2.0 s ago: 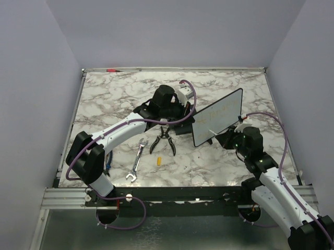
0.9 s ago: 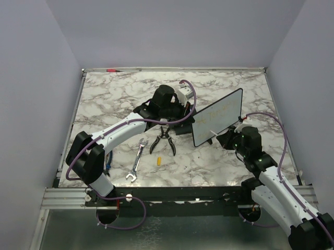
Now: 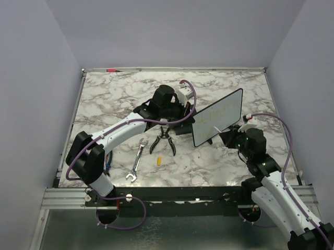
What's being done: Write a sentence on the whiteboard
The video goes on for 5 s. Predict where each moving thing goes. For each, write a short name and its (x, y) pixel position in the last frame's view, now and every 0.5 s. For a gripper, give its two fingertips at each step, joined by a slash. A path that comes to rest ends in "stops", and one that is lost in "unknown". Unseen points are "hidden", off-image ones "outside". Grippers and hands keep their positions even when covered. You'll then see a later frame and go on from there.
white marker: (220, 132) (220, 130) (220, 133) (220, 136) (221, 133) (222, 131) (222, 132) (222, 135) (225, 134) (228, 133) (228, 132)
robot's right gripper: (221, 133)/(222, 133) (221, 131)/(221, 131) (220, 134)/(221, 134) (220, 137)/(221, 137) (222, 133)/(222, 133) (223, 132)/(223, 132) (223, 135)/(223, 135) (223, 136)/(223, 136) (226, 135)/(226, 135) (229, 134)/(229, 134) (229, 133)/(230, 133)

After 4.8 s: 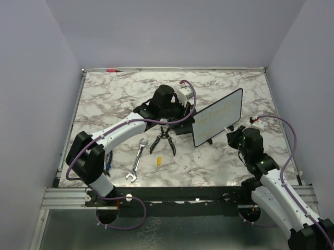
white marker: (228, 133) (228, 130) (228, 128) (228, 128) (226, 130) (226, 131) (227, 129) (228, 124) (229, 121) (228, 126) (228, 128)
robot's right gripper: (229, 134)/(230, 134) (229, 131)/(229, 131) (228, 128)/(229, 128) (226, 128)/(227, 128) (226, 132)/(226, 132) (226, 132)/(227, 133) (227, 130)/(228, 130) (228, 125)/(229, 125) (229, 121)/(229, 121) (228, 127)/(228, 127) (228, 129)/(228, 129)

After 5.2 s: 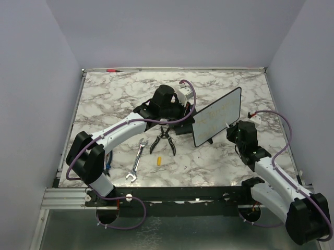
white marker: (229, 128) (230, 126) (231, 124) (232, 122) (231, 123) (231, 126) (231, 125) (232, 122) (233, 122) (233, 124) (236, 122)
robot's right gripper: (228, 129)/(229, 130) (230, 126)/(231, 127) (232, 125)/(233, 125) (233, 122)/(234, 123) (231, 123)/(231, 123) (230, 128)/(231, 128) (232, 124)/(233, 125) (233, 121)/(234, 122) (233, 123)/(233, 123) (233, 126)/(233, 126) (236, 123)/(236, 123)

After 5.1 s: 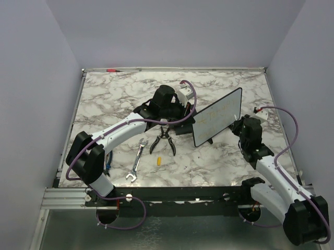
robot's right gripper: (237, 122)/(238, 122) (237, 122)/(238, 122) (237, 121)/(238, 121) (238, 121)/(239, 121) (241, 118)/(242, 118) (240, 118)/(240, 119) (238, 119)/(238, 120) (234, 126)/(235, 127) (241, 128)/(241, 128) (242, 124)/(242, 125) (241, 123)/(241, 124)

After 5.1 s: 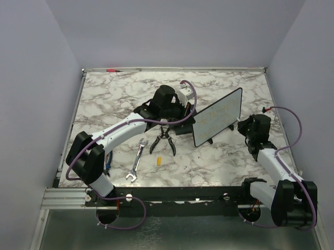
white marker: (240, 122) (240, 121) (241, 122) (243, 122) (246, 122) (245, 123) (232, 130) (222, 137) (220, 140) stops
robot's left gripper: (195, 121)/(195, 121) (195, 121)/(195, 121) (195, 121)/(195, 121) (194, 121)/(197, 124) (192, 119)/(200, 127) (186, 113)/(197, 124) (161, 119)/(176, 127) (156, 145)/(168, 147) (154, 153)/(164, 155) (156, 156)/(162, 157) (159, 159)/(164, 160)
robot's right gripper: (240, 123)/(241, 123) (241, 123)/(241, 123) (241, 123)/(242, 124) (247, 121)/(248, 121) (248, 123)/(248, 123) (246, 124)/(247, 124) (232, 129)/(233, 130) (221, 140)/(222, 140) stops

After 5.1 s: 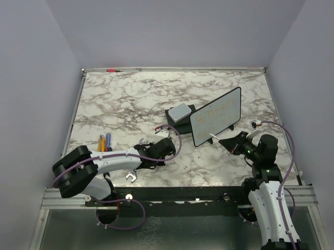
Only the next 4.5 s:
white marker: (220, 140) (216, 138) (210, 136) (188, 134) (174, 130) (168, 128) (165, 127) (163, 127) (161, 126) (158, 123)
yellow marker cap: hidden hidden (165, 126) (160, 117) (152, 114) (150, 115) (149, 114) stops
robot's left gripper: (160, 159)/(163, 160) (160, 152)/(160, 152) (165, 121)/(165, 121) (154, 111)/(154, 111) (148, 108)/(148, 108) (146, 110)/(146, 110) stops
robot's right gripper: (220, 141)/(221, 141) (216, 142)/(217, 142) (210, 136)/(210, 136) (191, 133)/(191, 133) (172, 132)/(172, 132) (167, 127)/(168, 127) (165, 128)/(165, 127) (163, 128)/(163, 127) (162, 128)/(163, 128) (158, 123)/(159, 123)

